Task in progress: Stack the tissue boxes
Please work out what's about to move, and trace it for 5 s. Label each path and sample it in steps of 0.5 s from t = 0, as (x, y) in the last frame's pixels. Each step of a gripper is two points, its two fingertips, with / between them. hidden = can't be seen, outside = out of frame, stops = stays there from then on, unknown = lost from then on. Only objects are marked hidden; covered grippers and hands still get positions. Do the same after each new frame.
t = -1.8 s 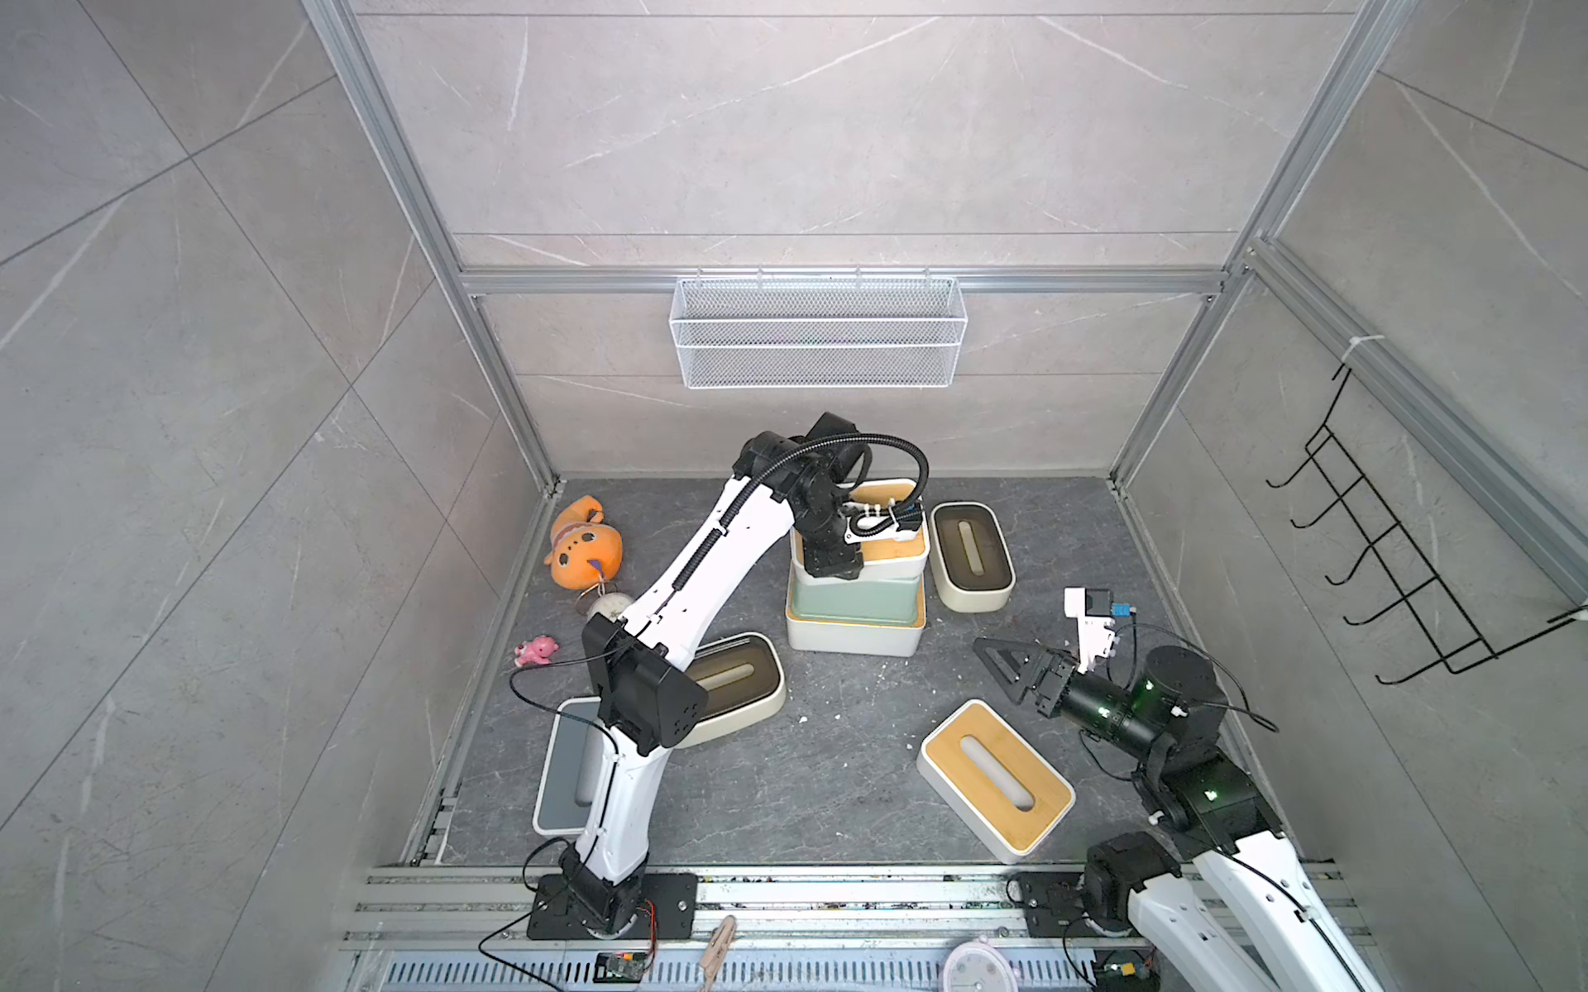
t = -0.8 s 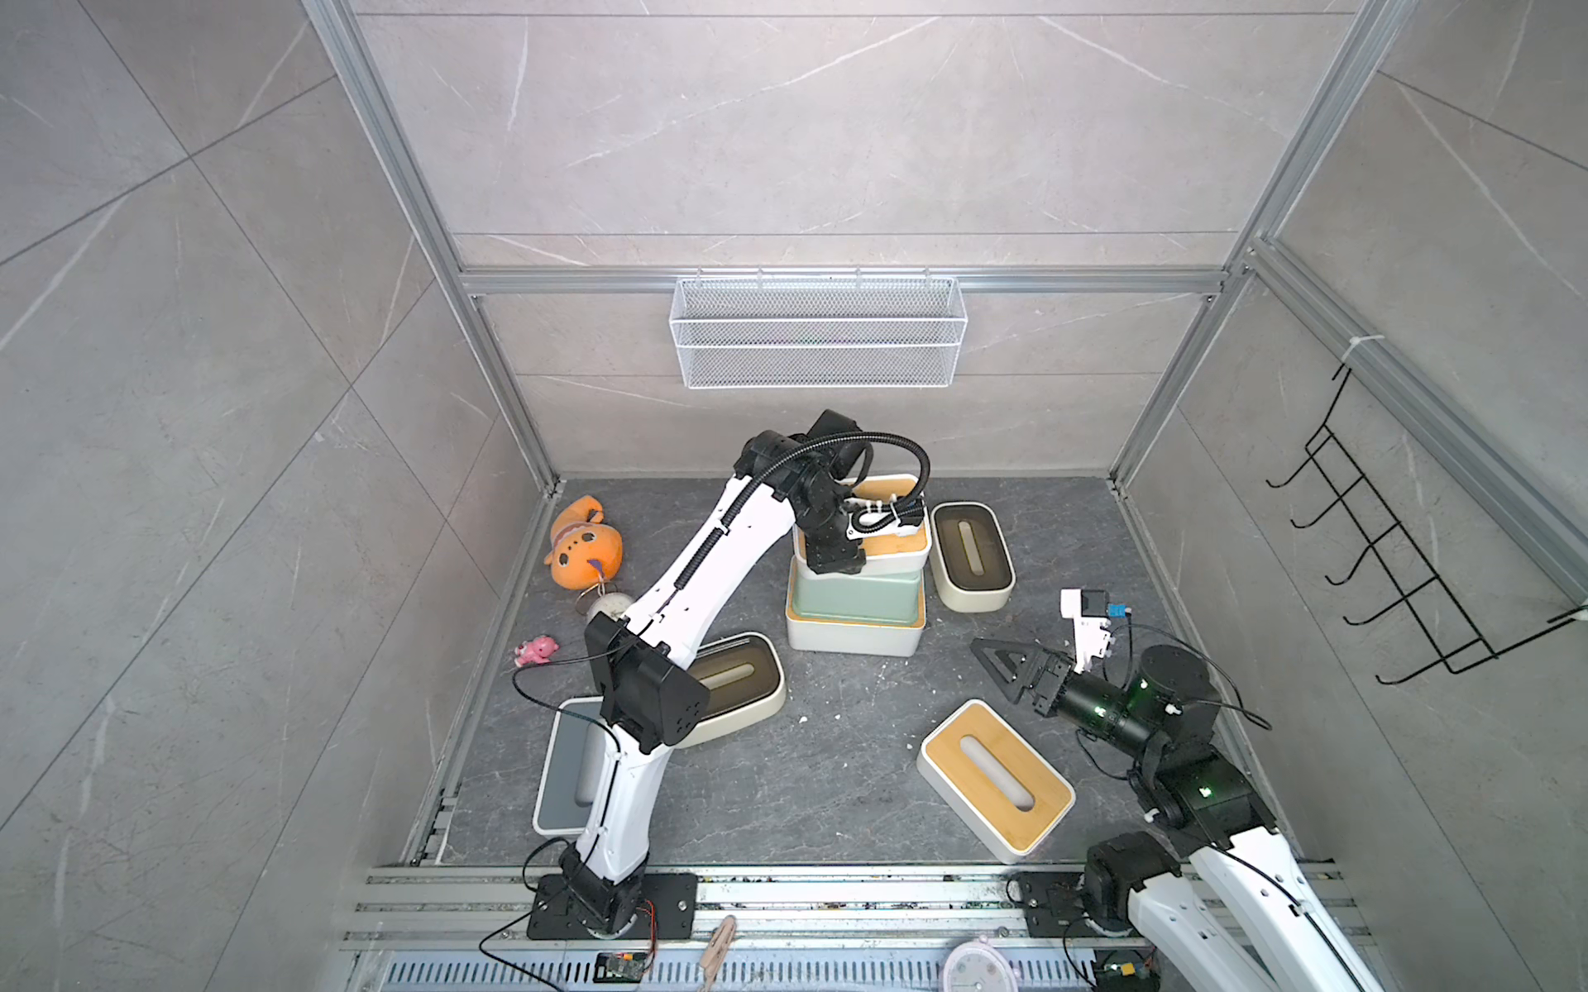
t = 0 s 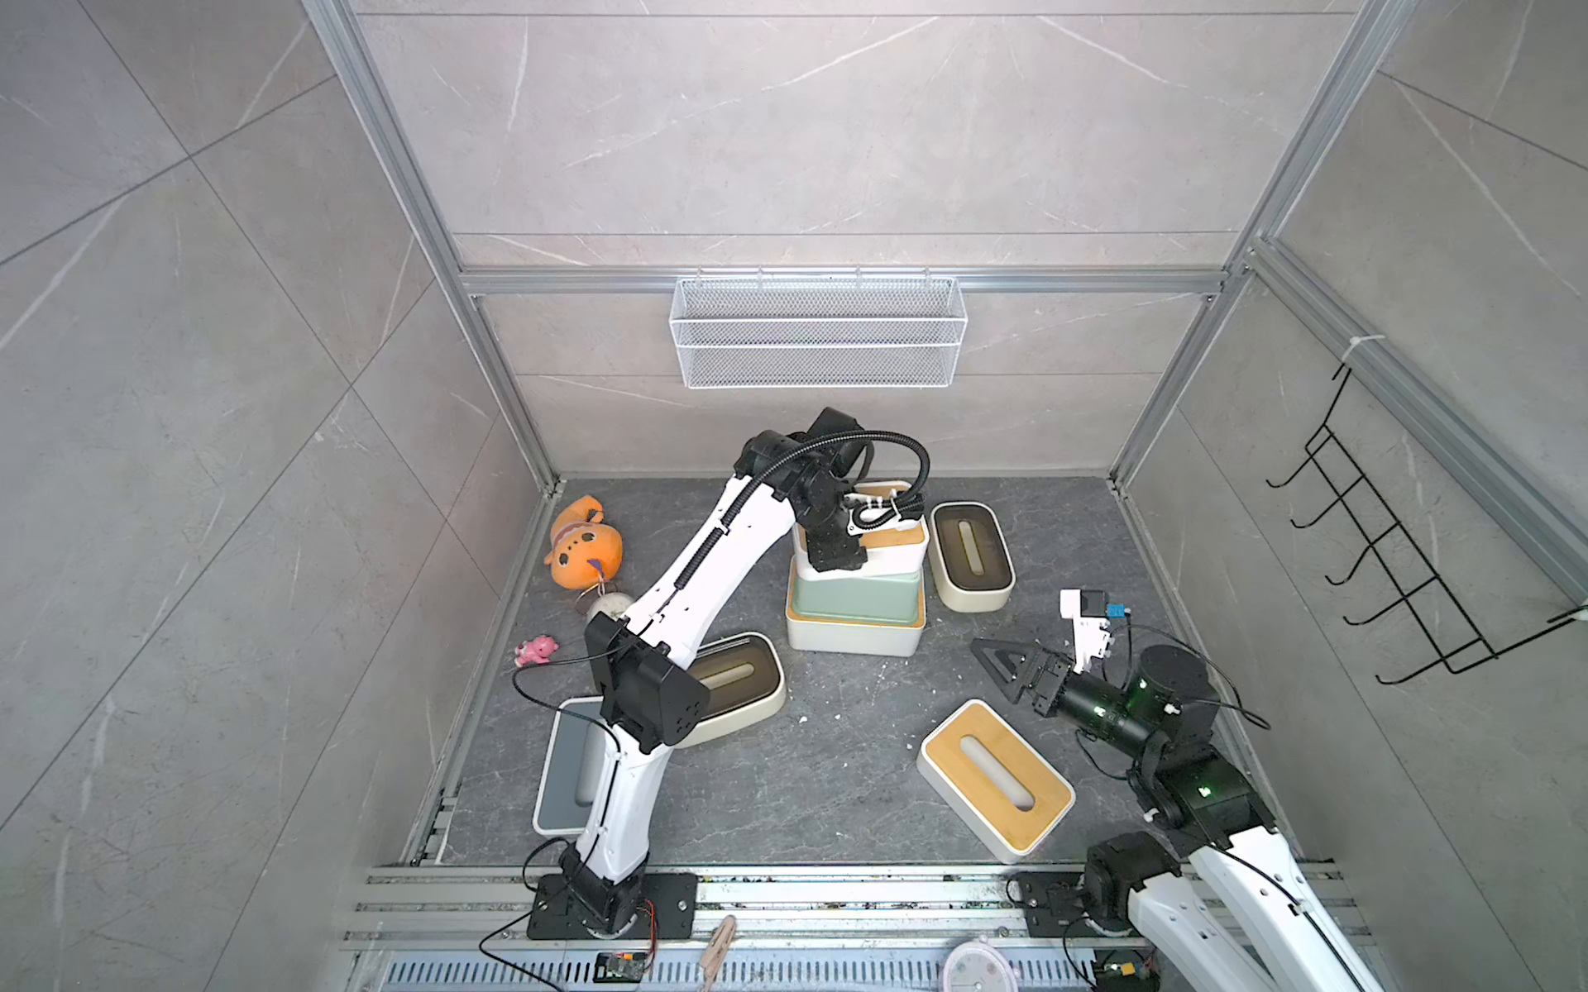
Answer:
robot's left gripper: (851, 530)/(857, 568) (854, 523)/(861, 564) (853, 510)/(862, 554) (835, 449)/(877, 515) (709, 495)/(771, 486) (748, 518)/(785, 485) (777, 519)/(808, 484) (789, 512)/(820, 478) (793, 513)/(823, 479) (798, 511)/(828, 478) (802, 503)/(832, 469)
robot's right gripper: (972, 644)/(996, 650) (972, 643)/(996, 650) (973, 643)/(996, 650) (978, 617)/(1000, 626) (957, 534)/(978, 550) (929, 502)/(948, 518) (917, 510)/(935, 528) (915, 513)/(932, 531) (909, 517)/(927, 535) (907, 524)/(926, 542) (905, 529)/(925, 546)

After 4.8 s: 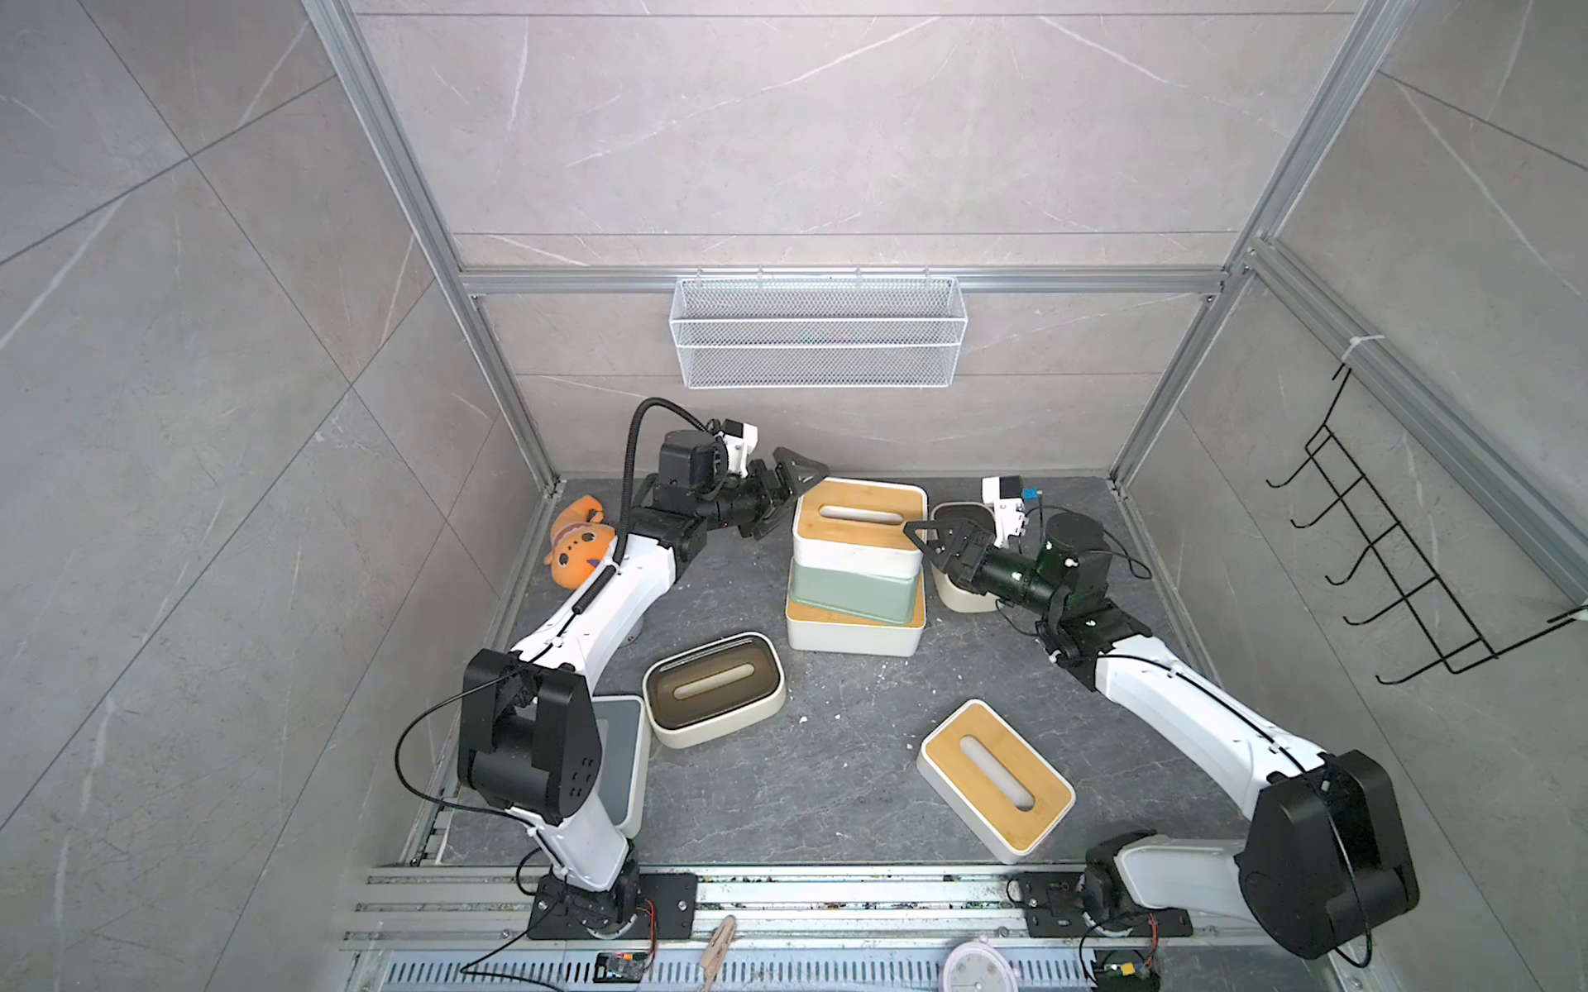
robot's left gripper: (800, 505)/(829, 472) (804, 502)/(835, 470) (807, 504)/(840, 472) (812, 479)/(845, 449) (816, 490)/(850, 459) (814, 495)/(848, 465) (813, 495)/(848, 465) (776, 490)/(814, 459) (752, 527)/(768, 509) (772, 541)/(777, 536) (784, 548)/(790, 543)
robot's right gripper: (905, 527)/(925, 545) (906, 529)/(926, 547) (908, 532)/(929, 550) (902, 537)/(924, 555) (905, 540)/(928, 557) (903, 541)/(927, 558) (902, 542)/(925, 559) (933, 530)/(961, 552) (951, 556)/(966, 572) (934, 552)/(942, 560) (930, 547)/(939, 557)

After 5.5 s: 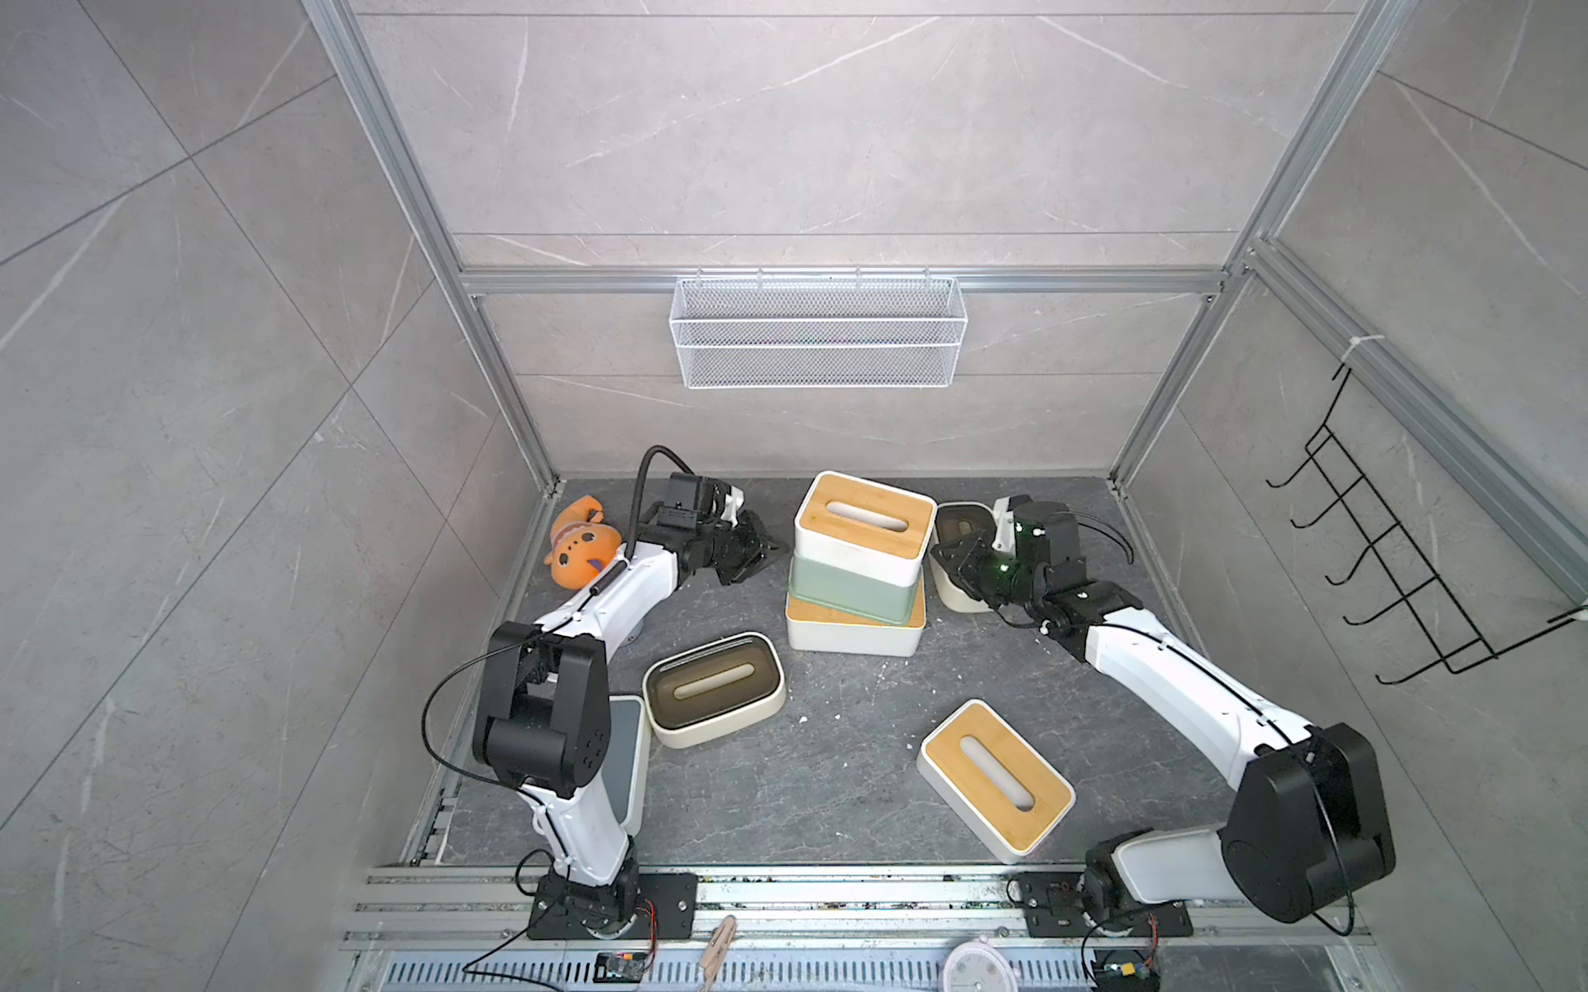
robot's left gripper: (782, 552)/(787, 547) (783, 530)/(789, 525) (796, 545)/(802, 540) (797, 565)/(803, 560) (802, 572)/(808, 567) (798, 579)/(805, 574) (795, 579)/(802, 574) (790, 574)/(797, 569) (778, 542)/(786, 537) (774, 555)/(782, 551) (868, 588)/(877, 587)
robot's right gripper: (933, 548)/(943, 559) (935, 561)/(944, 571) (926, 563)/(935, 573) (923, 568)/(932, 578) (926, 573)/(936, 583) (923, 574)/(933, 585) (919, 578)/(930, 588) (922, 580)/(934, 589) (930, 547)/(942, 556) (936, 521)/(949, 531) (916, 512)/(927, 521)

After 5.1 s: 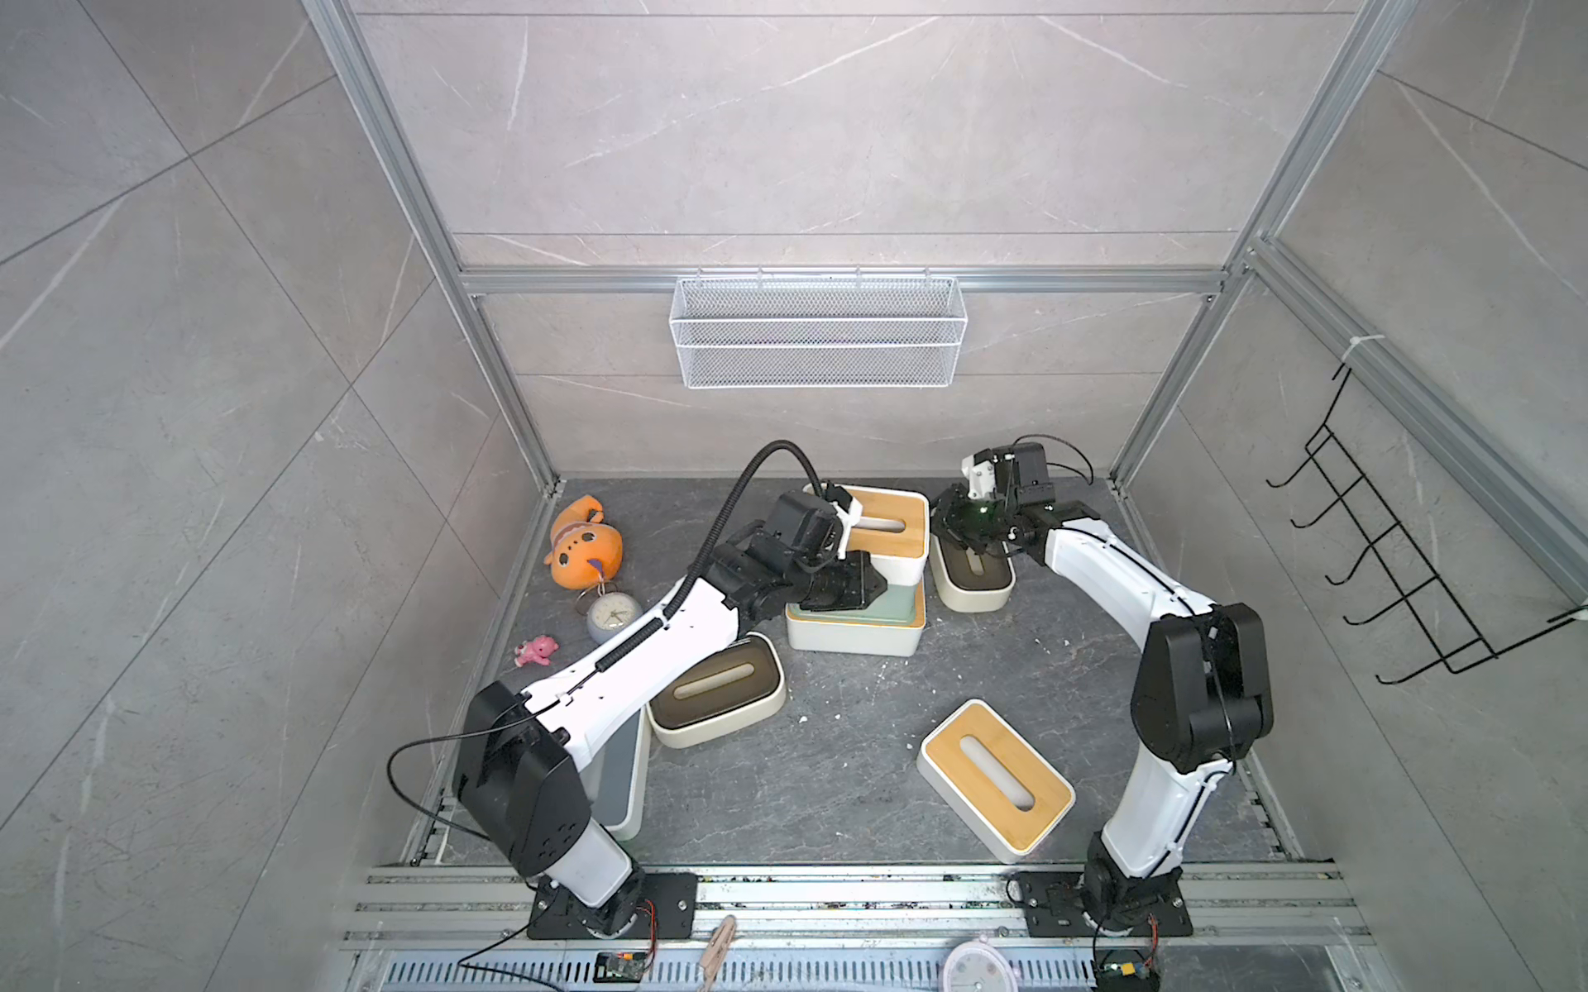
white tissue box with bamboo lid: (995, 779) (995, 779) (995, 779) (995, 779) (995, 779) (995, 779) (995, 779) (973, 769) (936, 753) stops
robot's left gripper: (876, 585)/(885, 585) (904, 579)/(914, 578) (909, 575)/(919, 574) (912, 567)/(922, 567) (881, 591)/(894, 592) (787, 635)/(841, 649) (779, 637)/(835, 652) (781, 642)/(837, 656) (783, 643)/(839, 655) (772, 650)/(828, 662) (768, 654)/(824, 666)
robot's right gripper: (913, 514)/(924, 523) (908, 521)/(918, 530) (906, 522)/(917, 531) (907, 526)/(918, 534) (964, 498)/(987, 516) (994, 642)/(1049, 678) (1028, 723)/(1081, 781) (1017, 740)/(1063, 802) (950, 719)/(1009, 758) (926, 726)/(994, 723) (917, 728)/(981, 710)

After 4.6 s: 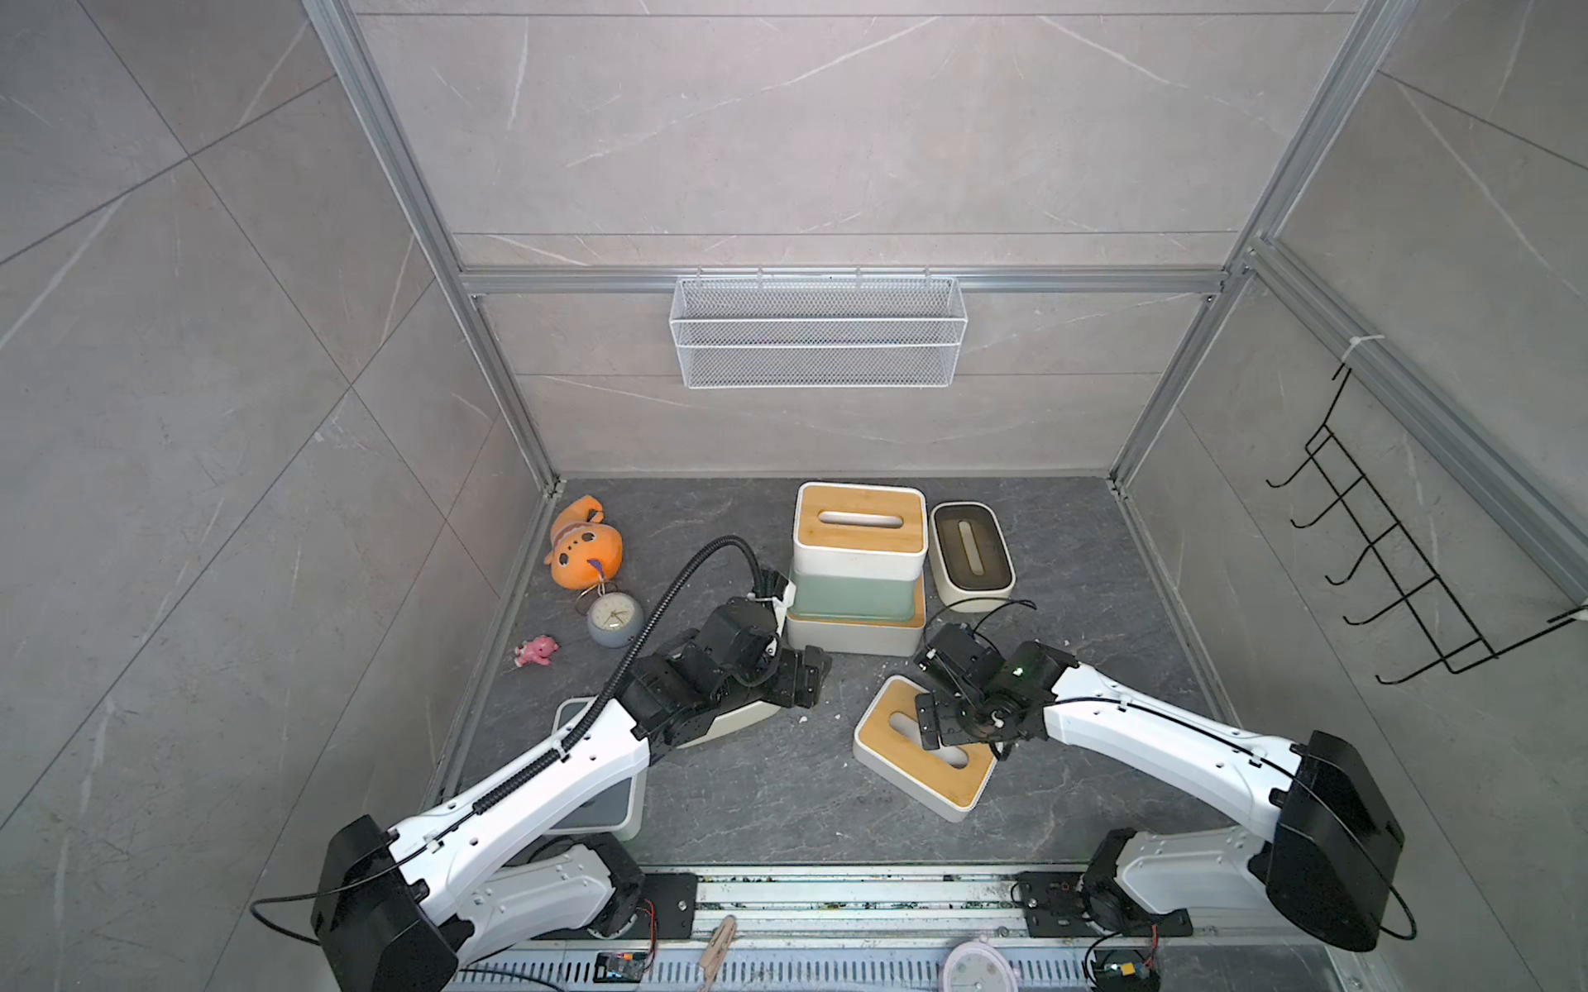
white tissue box with bamboo lid: (925, 749) (927, 749) (920, 747) (901, 741) (884, 741) (871, 721) (861, 693) (858, 687) (858, 687) (854, 694) (847, 703)
robot's left gripper: (771, 649)/(827, 662) (766, 656)/(822, 669) (759, 655)/(815, 669) (756, 651)/(811, 666) (753, 651)/(815, 668) (742, 638)/(793, 633) (779, 642)/(818, 629) (796, 656)/(830, 645) (809, 661)/(834, 652) (810, 666)/(833, 657) (796, 686)/(823, 674)
robot's right gripper: (928, 726)/(996, 718) (913, 727)/(976, 709) (917, 734)/(968, 718) (904, 730)/(940, 717) (888, 734)/(916, 721) (875, 712)/(901, 694) (867, 679)/(891, 656) (867, 677)/(890, 652) (866, 678)/(889, 653) (867, 680)/(890, 655) (852, 665)/(893, 622)

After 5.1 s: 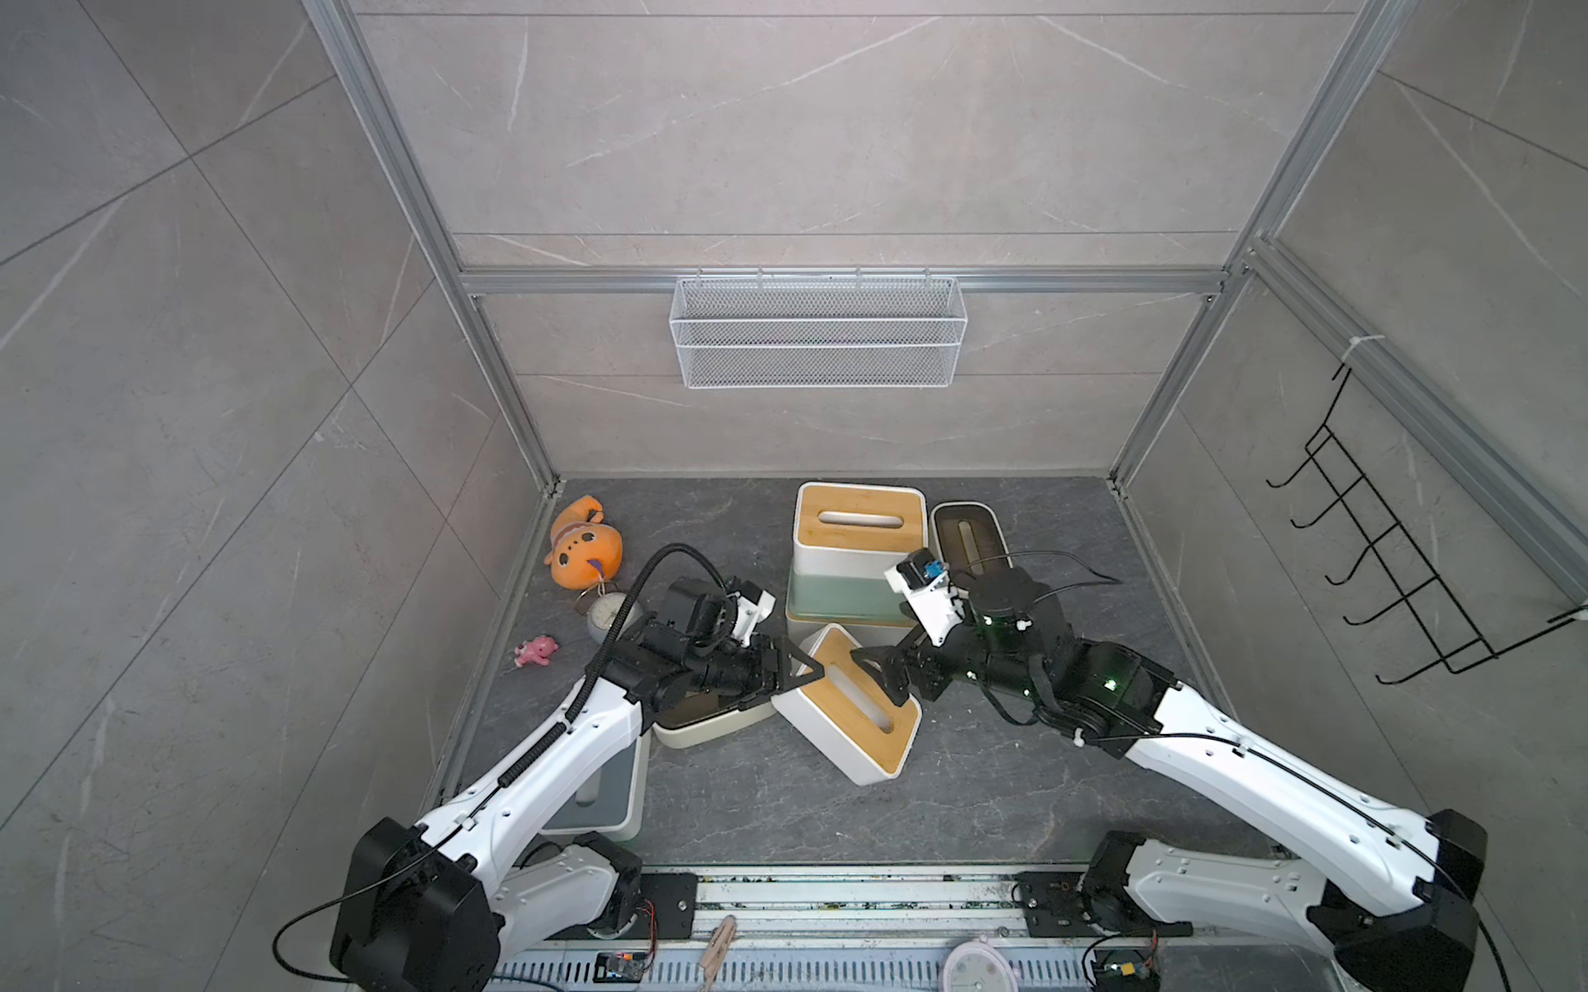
white tissue box with bamboo lid: (846, 704) (852, 618) (867, 500) (871, 471) (873, 466) (873, 476) (872, 483) (868, 491) (863, 498) stops
robot's left gripper: (794, 686)/(821, 673) (786, 623)/(811, 612) (803, 505)/(828, 487) (815, 480)/(836, 453) (815, 477)/(832, 447) (818, 486)/(834, 456) (815, 495)/(832, 465) (812, 502)/(830, 471) (802, 516)/(826, 481) (789, 530)/(819, 496) (778, 529)/(809, 495)
robot's right gripper: (854, 654)/(901, 607) (926, 611)/(987, 580) (935, 620)/(994, 591) (953, 622)/(1012, 597) (948, 623)/(1008, 600) (946, 622)/(1006, 601) (942, 623)/(1002, 602) (937, 623)/(998, 603) (933, 623)/(994, 605) (925, 624)/(987, 607) (914, 621)/(976, 608)

